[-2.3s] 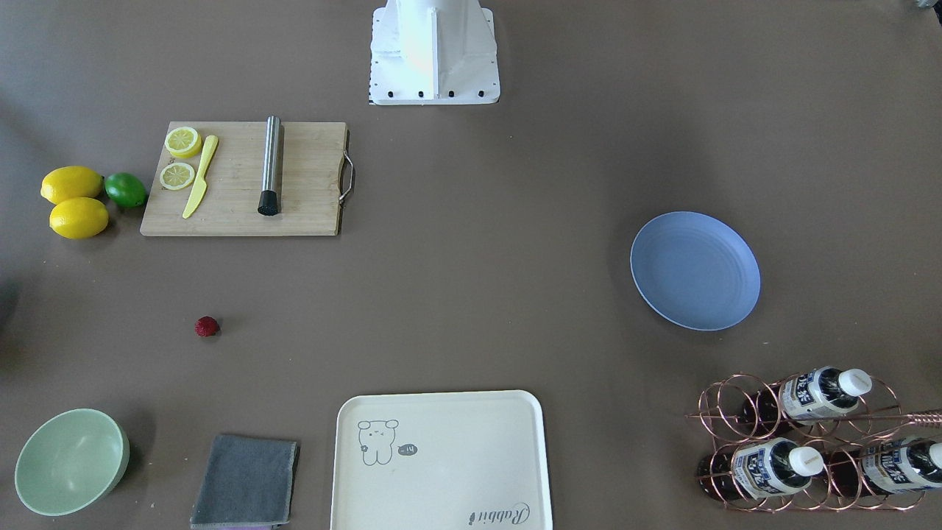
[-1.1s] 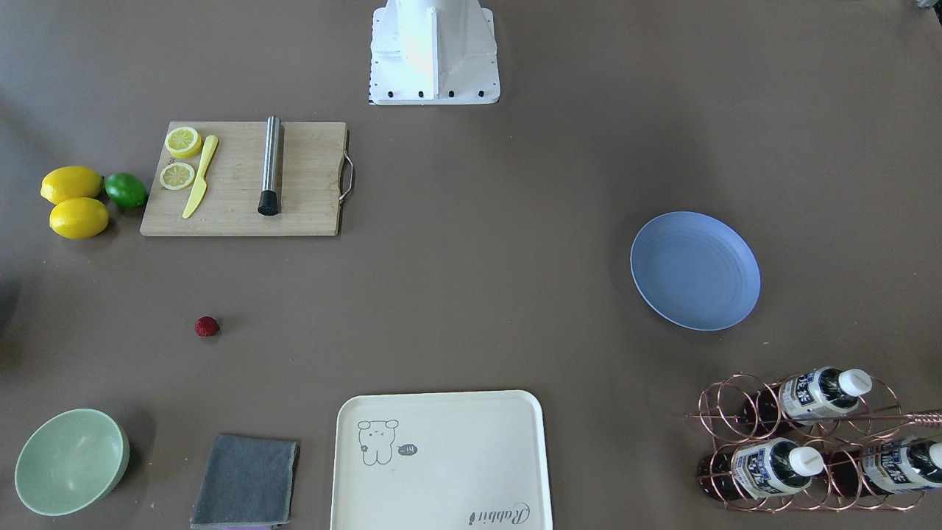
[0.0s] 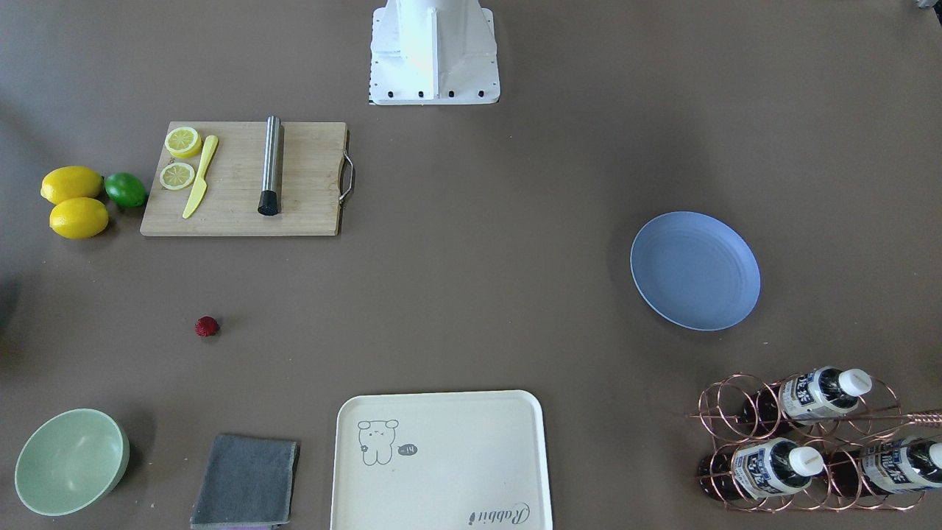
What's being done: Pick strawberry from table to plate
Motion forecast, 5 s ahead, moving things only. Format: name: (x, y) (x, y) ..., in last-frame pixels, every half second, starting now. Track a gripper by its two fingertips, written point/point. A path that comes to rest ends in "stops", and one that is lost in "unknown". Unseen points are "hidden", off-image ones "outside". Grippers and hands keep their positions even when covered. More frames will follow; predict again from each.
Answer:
robot's left gripper: outside outside outside outside outside outside outside outside outside outside/(899, 227) (887, 257)/(833, 242)

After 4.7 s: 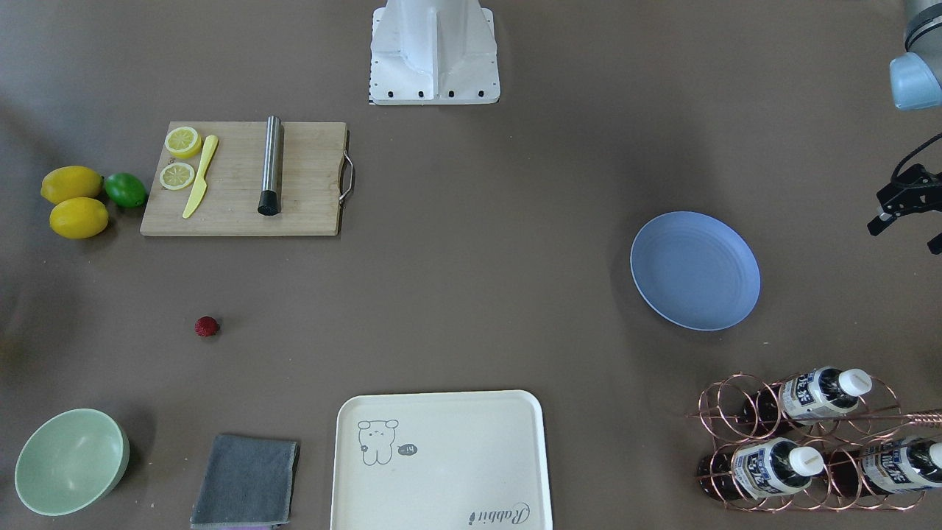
blue plate: (695, 271) (695, 271) (695, 271) (695, 271) (692, 270) (683, 266) (674, 262) (579, 248) (484, 234) (435, 224) (431, 222)
robot's left gripper: (930, 250)/(873, 232) (845, 260)/(794, 248) (789, 267)/(744, 255) (774, 274)/(734, 263) (759, 280)/(736, 274) (741, 276)/(738, 275) (739, 274)/(737, 274) (644, 257)/(642, 256) (552, 241)/(550, 240) (498, 228)/(495, 227) (483, 224)/(481, 224)
robot's right gripper: outside outside outside outside outside outside outside (32, 277)/outside (123, 294)/(63, 293) (180, 304)/(122, 303) (205, 312)/(147, 311)

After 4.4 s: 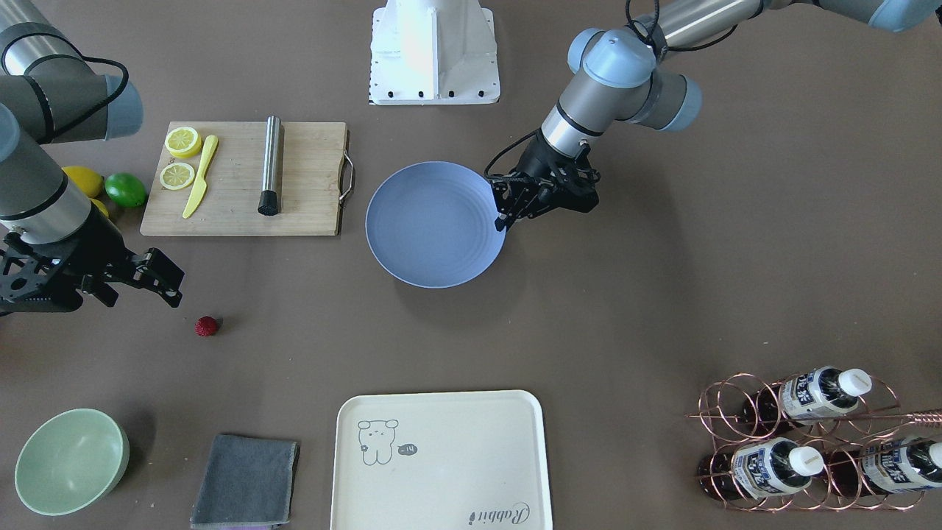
red strawberry: (208, 327) (208, 327) (208, 327) (208, 327) (208, 327) (208, 327) (211, 330) (236, 318) (290, 288) (343, 259) (396, 230)
robot's left gripper: (502, 230)/(500, 229) (483, 224)/(481, 223) (483, 223)/(480, 223) (486, 223)/(483, 222) (517, 222)/(477, 213) (530, 220)/(486, 210) (547, 219)/(502, 206) (595, 243)/(547, 228) (668, 259)/(614, 241) (746, 259)/(690, 242) (840, 254)/(782, 238)
robot's right gripper: (175, 302)/(116, 301) (202, 312)/(145, 310) (209, 319)/(153, 317) (212, 329)/(157, 327) (220, 325)/(166, 324) (221, 327)/(178, 326) (218, 332)/(200, 332) (234, 328)/(215, 328) (295, 296)/(276, 297) (372, 247)/(354, 249) (424, 216)/(406, 219)

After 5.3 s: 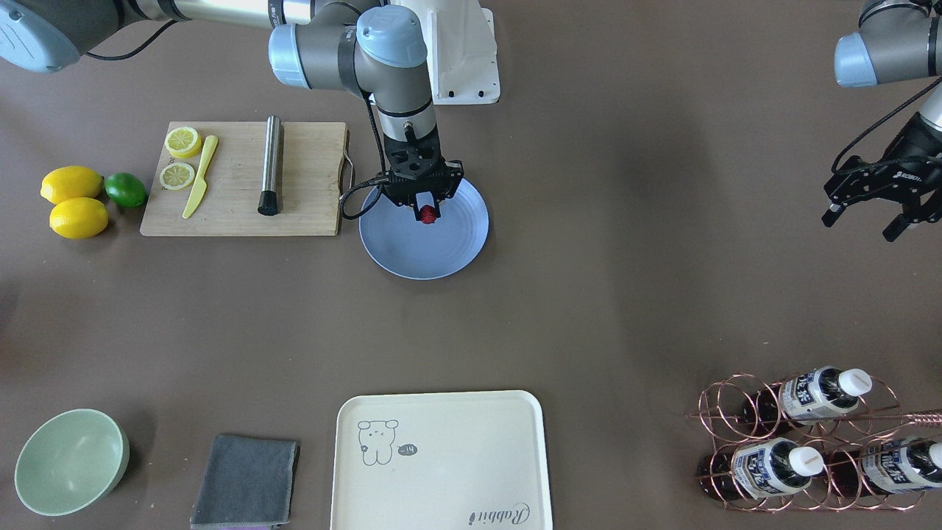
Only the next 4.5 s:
robot's left gripper: (884, 238)/(827, 224) (903, 227)/(846, 215) (906, 228)/(849, 216) (909, 228)/(851, 217) outside/(904, 209) outside outside stops
robot's right gripper: (437, 217)/(420, 219) (432, 227)/(415, 229) (432, 228)/(411, 230) (437, 229)/(385, 234) (299, 266)/(239, 273) (64, 284)/outside outside outside stops

